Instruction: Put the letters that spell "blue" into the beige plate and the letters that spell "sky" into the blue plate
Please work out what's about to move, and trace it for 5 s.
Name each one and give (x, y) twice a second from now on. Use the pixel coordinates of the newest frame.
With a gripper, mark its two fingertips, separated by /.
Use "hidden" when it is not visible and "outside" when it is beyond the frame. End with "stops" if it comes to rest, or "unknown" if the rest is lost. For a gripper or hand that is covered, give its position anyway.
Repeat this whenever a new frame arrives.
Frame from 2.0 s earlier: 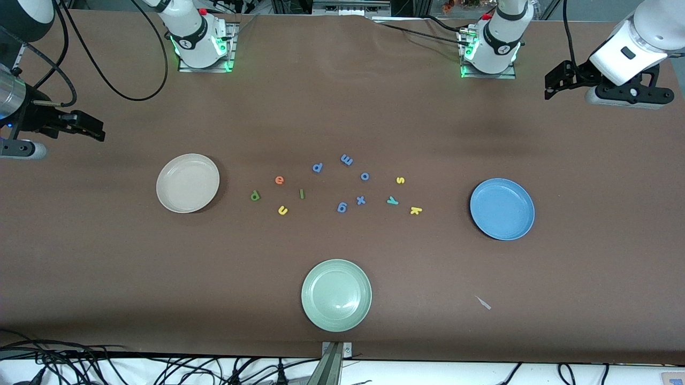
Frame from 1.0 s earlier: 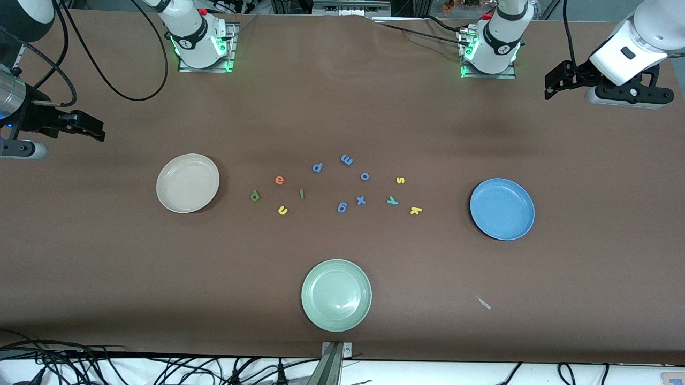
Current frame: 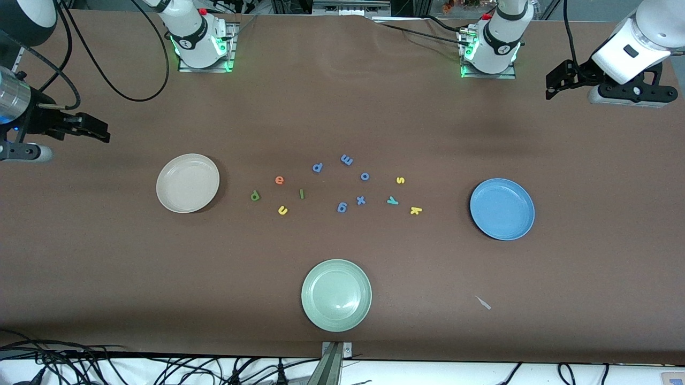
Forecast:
robot's left gripper: (548, 96)/(588, 99) (548, 99)/(589, 103) (511, 146)/(546, 152) (450, 169)/(480, 179) (443, 190)/(471, 198) (421, 206)/(447, 211) (403, 207)/(428, 211) (409, 211)/(421, 212) (412, 212)/(419, 213) (426, 215)/(433, 216) (473, 204)/(480, 206)
robot's right gripper: (66, 137)/(107, 139) (105, 161)/(144, 160) (172, 186)/(207, 180) (215, 192)/(247, 183) (229, 198)/(258, 187) (239, 205)/(265, 192) (241, 204)/(264, 189) (241, 204)/(262, 190) (246, 204)/(260, 193) (249, 203)/(257, 197) (247, 203)/(254, 198)

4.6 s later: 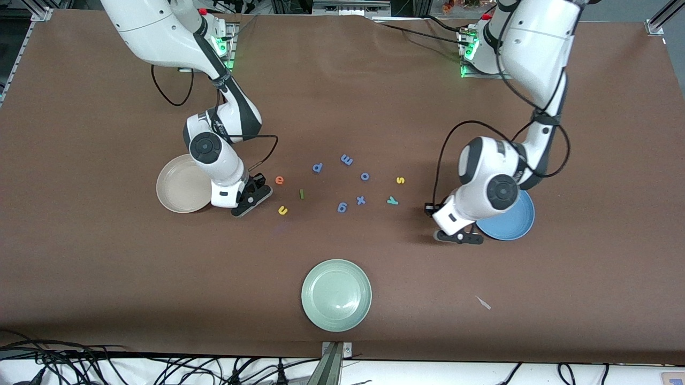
yellow letter s: (400, 180) (400, 180) (400, 180) (400, 180) (400, 180) (400, 180) (400, 180) (400, 180) (400, 180) (400, 180) (420, 185)
robot's left gripper: (431, 213)/(439, 214) (480, 202)/(487, 204) (478, 196)/(494, 202) (454, 193)/(476, 202) (396, 178)/(419, 183) (394, 175)/(415, 178) (393, 174)/(412, 176) (396, 175)/(408, 176) (392, 177)/(407, 178) (391, 176)/(404, 177) (393, 177)/(401, 178)
robot's right gripper: (250, 203)/(257, 197) (242, 203)/(249, 198) (176, 200)/(184, 196) (159, 197)/(174, 190) (171, 196)/(200, 188) (219, 184)/(248, 183) (249, 177)/(276, 181) (264, 177)/(290, 180) (267, 179)/(288, 182) (272, 180)/(284, 182) (272, 183)/(280, 184)

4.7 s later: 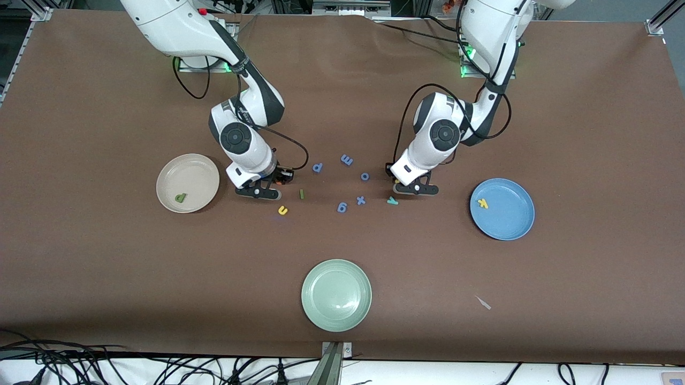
orange letter e: (279, 180) hidden hidden hidden hidden hidden (197, 184) stops
yellow letter s: (400, 180) (438, 191) (476, 201) (492, 202) stops
robot's left gripper: (393, 177)/(401, 177) (404, 185)/(411, 185) (471, 198)/(478, 200) (490, 198)/(498, 202) (485, 197)/(496, 202) (426, 190)/(439, 192) (405, 201)/(419, 201) (389, 200)/(409, 199) (382, 199)/(401, 199) stops
robot's right gripper: (275, 181)/(283, 182) (255, 184)/(263, 185) (200, 186)/(209, 185) (186, 184)/(206, 183) (215, 188)/(245, 192) (243, 194)/(270, 204) (263, 201)/(287, 215) (272, 202)/(294, 216) (274, 204)/(292, 216) (280, 208)/(286, 212) (264, 203)/(271, 206)

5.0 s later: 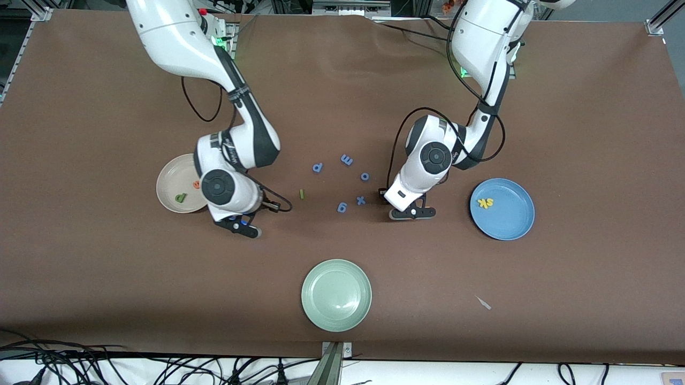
teal letter y: hidden hidden (467, 216) (491, 215) (499, 215) stops
robot's left gripper: (387, 200)/(397, 200) (391, 205)/(402, 204) (445, 213)/(457, 214) (500, 207)/(512, 211) (497, 192)/(522, 202) (518, 175)/(546, 187) (534, 128)/(571, 140) (566, 91)/(610, 101) (561, 112)/(604, 116) (558, 109)/(602, 112) (558, 108)/(601, 111)
robot's right gripper: (262, 202)/(269, 205) (199, 194)/(207, 194) (181, 182)/(197, 181) (199, 189)/(228, 184) (239, 188)/(268, 184) (273, 191)/(301, 188) (287, 191)/(314, 188) (287, 195)/(311, 193) (293, 197)/(306, 195) (299, 196)/(303, 195) (303, 196)/(306, 196)

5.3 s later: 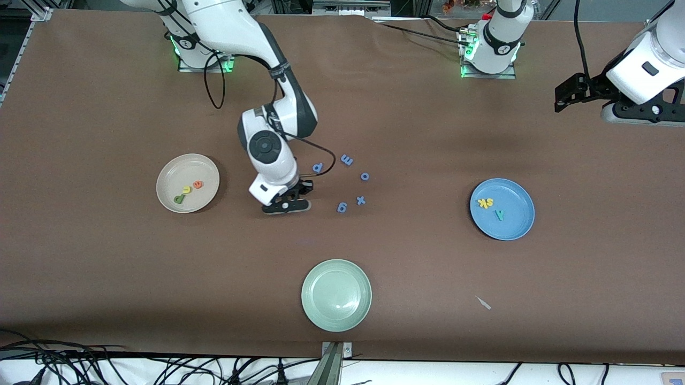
robot's right gripper: (292, 196)/(295, 196) (232, 189)/(235, 189) (203, 183)/(206, 183) (187, 184)/(202, 184) (189, 181)/(219, 181) (189, 178)/(221, 177) (149, 167)/(184, 164) (96, 146)/(135, 146) (58, 129)/(99, 131) (53, 133)/(94, 136) (58, 138)/(98, 141)

